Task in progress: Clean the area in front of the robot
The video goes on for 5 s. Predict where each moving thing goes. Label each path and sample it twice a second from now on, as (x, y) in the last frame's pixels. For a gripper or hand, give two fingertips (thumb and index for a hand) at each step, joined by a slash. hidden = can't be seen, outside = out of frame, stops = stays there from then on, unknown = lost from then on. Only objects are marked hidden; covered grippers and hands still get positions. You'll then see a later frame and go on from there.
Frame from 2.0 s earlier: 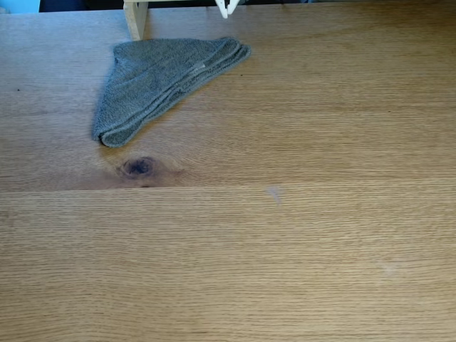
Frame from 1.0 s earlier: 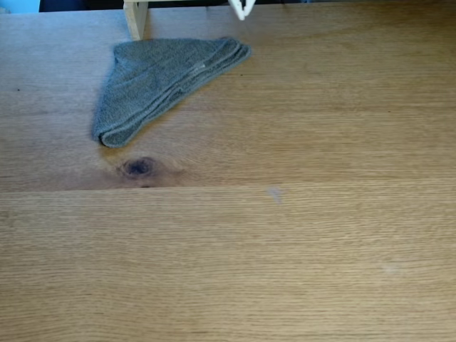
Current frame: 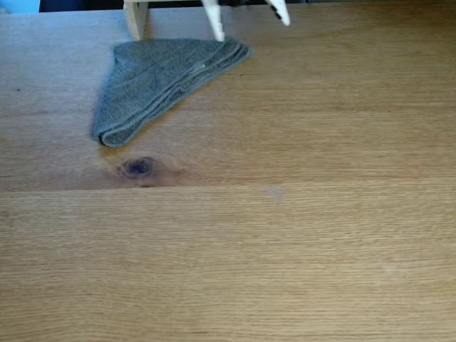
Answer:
gray folded cloth: (154, 81) (154, 81) (154, 81) (143, 87) (113, 95) (114, 98) (127, 90) (128, 98) (129, 106) (127, 113) (119, 113)
white robot gripper: (221, 41)/(287, 25) (121, 51)/(191, 52) (129, 65)/(193, 66) (134, 74)/(176, 76) (135, 76)/(144, 78) (113, 55)/(119, 56) (104, 12)/(110, 14) (106, 42)/(134, 47) (109, 73)/(157, 79) (107, 100)/(169, 108) (99, 106)/(140, 114)
human hand: outside outside (396, 23)/(404, 24) (408, 31)/(420, 36) (423, 23)/(437, 28) outside outside outside outside (380, 38)/(398, 49) (399, 44)/(415, 57)

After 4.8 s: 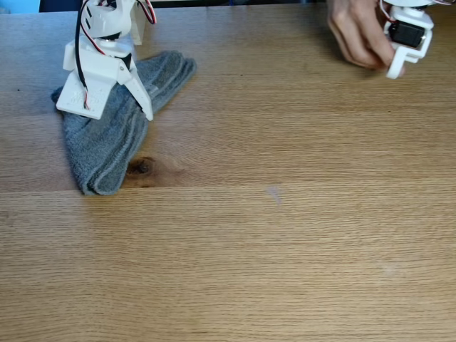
gray folded cloth: (116, 118) (122, 106) (153, 78) (274, 31) (321, 73) (324, 141) (296, 187) (266, 195) (315, 184) (332, 188) (264, 207)
white robot gripper: (95, 109)/(150, 120) (104, 102)/(125, 104) (134, 62)/(146, 60) (245, 14)/(256, 11) (292, 62)/(303, 57) (297, 133)/(308, 128) (271, 182)/(284, 178) (244, 193)/(257, 189) (295, 189)/(306, 184) (309, 196)/(321, 190) (236, 210)/(249, 207)
human hand: (385, 57)/(400, 73) (419, 24)/(437, 33) outside outside outside outside outside outside outside outside outside

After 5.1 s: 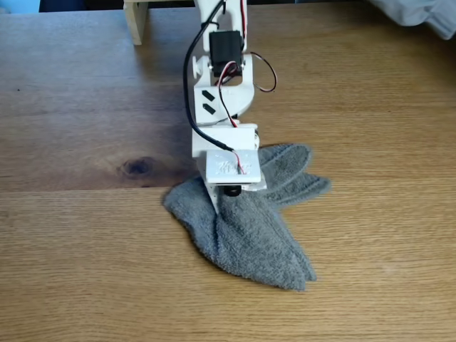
gray folded cloth: (247, 212) (326, 174) (347, 185) (278, 193) (280, 192) (331, 186) (274, 187) (202, 157) (154, 91) (125, 83) (125, 87)
white robot gripper: (217, 213)/(231, 210) (309, 175)/(321, 170) (324, 190)/(336, 184) (255, 193)/(268, 190) (256, 193)/(269, 190) (303, 191)/(316, 185) (245, 189)/(258, 186) (175, 149)/(189, 148) (130, 70)/(146, 71) (98, 54)/(122, 66) (122, 54)/(148, 62)

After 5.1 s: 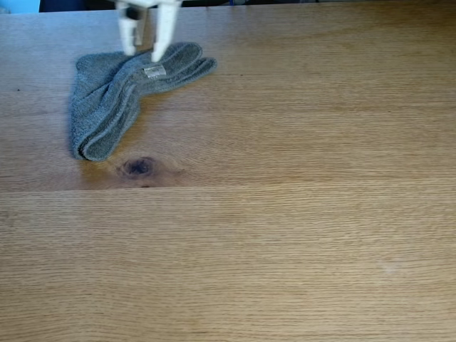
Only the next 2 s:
white robot gripper: (130, 55)/(155, 61) (220, 36)/(226, 31) (234, 6)/(238, 3) (230, 18)/(235, 14) (228, 18)/(233, 14)

